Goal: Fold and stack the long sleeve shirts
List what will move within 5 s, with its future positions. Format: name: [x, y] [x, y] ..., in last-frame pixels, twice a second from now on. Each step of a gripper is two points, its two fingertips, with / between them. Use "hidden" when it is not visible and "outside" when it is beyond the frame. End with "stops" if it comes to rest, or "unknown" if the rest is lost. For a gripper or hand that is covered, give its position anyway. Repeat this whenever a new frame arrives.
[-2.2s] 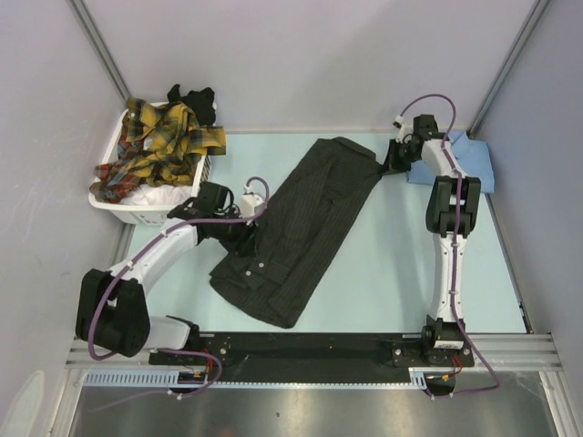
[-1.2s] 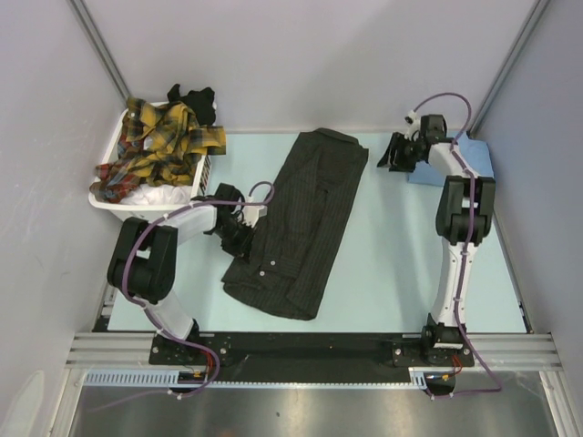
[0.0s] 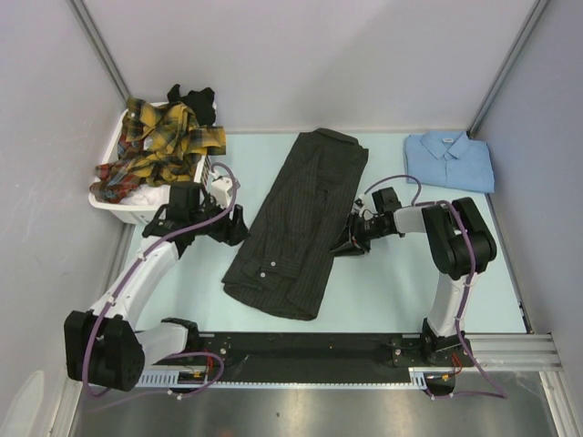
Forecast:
dark pinstriped shirt: [299, 226] [318, 224] [333, 224] [336, 224] [336, 224] [335, 225] [332, 234] [332, 218] [331, 199] stops
robot's left gripper: [235, 226]/[250, 233] [235, 230]/[250, 241] [253, 228]/[264, 258] [293, 266]/[286, 299] [308, 293]/[296, 319] [307, 297]/[307, 297] [305, 312]/[305, 312] [301, 285]/[301, 285] [310, 199]/[310, 199] [306, 187]/[308, 199] [288, 194]/[297, 205]
robot's right gripper: [331, 251]/[335, 255] [348, 250]/[348, 250] [372, 237]/[387, 239] [375, 243]/[380, 214] [393, 319]/[381, 293] [375, 293]/[375, 293] [374, 301]/[374, 301] [372, 274]/[372, 274] [360, 193]/[360, 193] [363, 196]/[364, 183] [367, 201]/[367, 199]

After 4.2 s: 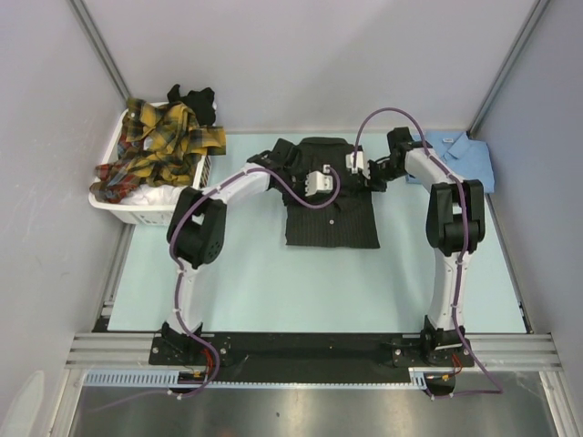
robot's left gripper: [306, 202]/[306, 203] [292, 170]/[300, 185] [293, 209]/[303, 217] [294, 216]/[304, 222] [289, 201]/[300, 204] [295, 207]/[296, 207] [293, 200]/[293, 200] [286, 196]/[301, 202] [325, 253]/[335, 249] [310, 248]/[318, 240] [321, 225]/[330, 222]
robot's right gripper: [358, 190]/[358, 190] [378, 190]/[382, 179] [345, 222]/[345, 222] [335, 201]/[336, 200] [335, 205]/[338, 205] [340, 200]/[343, 200] [320, 223]/[322, 223] [326, 213]/[334, 216] [329, 239]/[335, 249] [342, 234]/[345, 248] [330, 220]/[334, 232]

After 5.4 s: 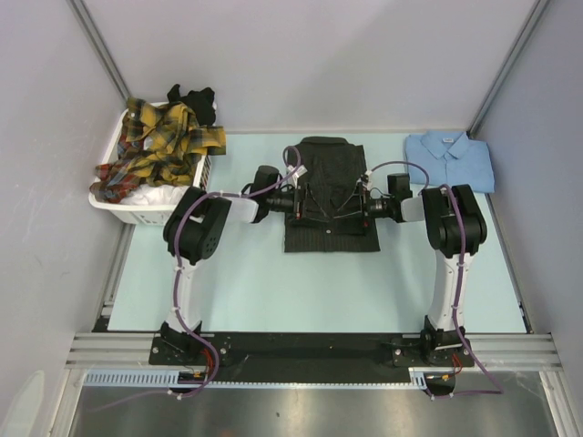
dark pinstriped shirt: [331, 197] [331, 197] [331, 197] [331, 197] [331, 197] [331, 197] [331, 200] [331, 211] [331, 222] [331, 225] [328, 221]
robot's left gripper: [319, 223]/[328, 219] [313, 206]/[324, 202] [307, 206]/[318, 205] [291, 201]/[302, 202] [293, 206]/[305, 205] [294, 204]/[307, 204] [316, 240]/[318, 259] [319, 248]/[319, 255] [316, 275]/[316, 275] [322, 264]/[322, 264] [313, 244]/[314, 246]
robot's right gripper: [334, 216]/[337, 231] [332, 194]/[335, 208] [343, 197]/[347, 208] [334, 196]/[337, 203] [327, 193]/[330, 200] [334, 196]/[338, 202] [330, 184]/[332, 184] [322, 221]/[323, 222] [322, 242]/[324, 243] [322, 253]/[324, 253] [337, 214]/[341, 215]

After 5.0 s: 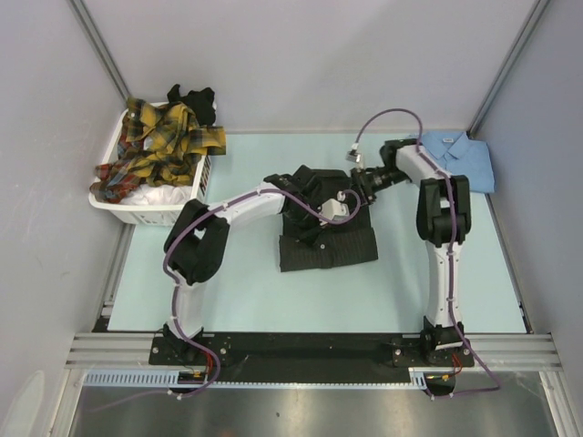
dark pinstriped shirt: [328, 220] [329, 219] [329, 219] [329, 219] [329, 219] [329, 219] [330, 210] [328, 203] [328, 201] [328, 201] [323, 222]
robot's left gripper: [314, 244]/[314, 246] [317, 241]/[317, 243] [315, 236]/[316, 243] [283, 234]/[291, 240] [281, 235]/[289, 238] [288, 242]/[288, 242] [289, 221]/[289, 221] [287, 192]/[287, 192] [276, 191]/[288, 192] [285, 225]/[297, 225] [288, 242]/[288, 242]
robot's right gripper: [341, 212]/[345, 213] [368, 221]/[372, 223] [368, 240]/[368, 240] [369, 237]/[369, 237] [370, 238]/[370, 238] [370, 238]/[370, 238] [370, 215]/[370, 215] [361, 188]/[361, 188] [357, 177]/[367, 183] [363, 207]/[374, 215] [359, 237]/[359, 237]

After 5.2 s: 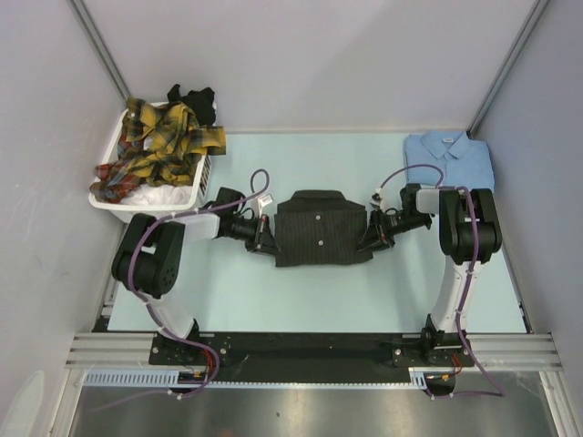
robot's left gripper: [283, 255]/[283, 255] [267, 227]/[275, 228] [273, 220]/[281, 221] [281, 220]/[281, 220] [283, 189]/[283, 189] [281, 200]/[281, 200] [272, 182]/[283, 186] [319, 245]/[328, 248] [288, 250]/[298, 247] [322, 212]/[336, 216] [294, 228]/[308, 220]
robot's right gripper: [357, 249]/[358, 251] [372, 217]/[379, 220] [356, 218]/[363, 218] [360, 219]/[360, 219] [362, 188]/[362, 188] [355, 194]/[355, 194] [363, 174]/[373, 176] [343, 238]/[348, 244] [351, 234]/[353, 245] [339, 188]/[344, 198] [338, 192]/[343, 207]

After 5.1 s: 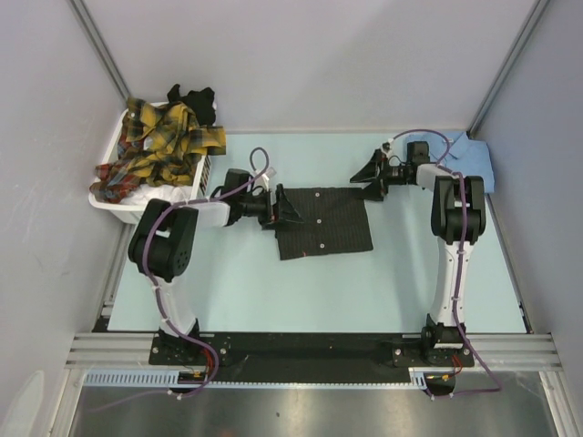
dark pinstriped shirt: [323, 222] [324, 222] [324, 221] [323, 223] [324, 221] [323, 222] [323, 236] [328, 259] stops
robot's left gripper: [291, 227]/[304, 220] [303, 198]/[317, 193] [269, 159]/[290, 165] [197, 155]/[227, 157] [203, 185]/[231, 186] [204, 187]/[231, 187] [221, 197]/[241, 200] [272, 234]/[282, 232] [295, 251]/[303, 247] [304, 244]/[304, 244] [291, 221]/[291, 221]
robot's right gripper: [349, 182]/[354, 196] [324, 185]/[328, 200] [316, 181]/[326, 185] [283, 234]/[293, 219] [310, 225]/[317, 218] [287, 263]/[291, 255] [326, 292]/[326, 292] [354, 280]/[353, 268] [350, 267]/[354, 262] [349, 266]/[354, 261] [357, 230]/[366, 232]

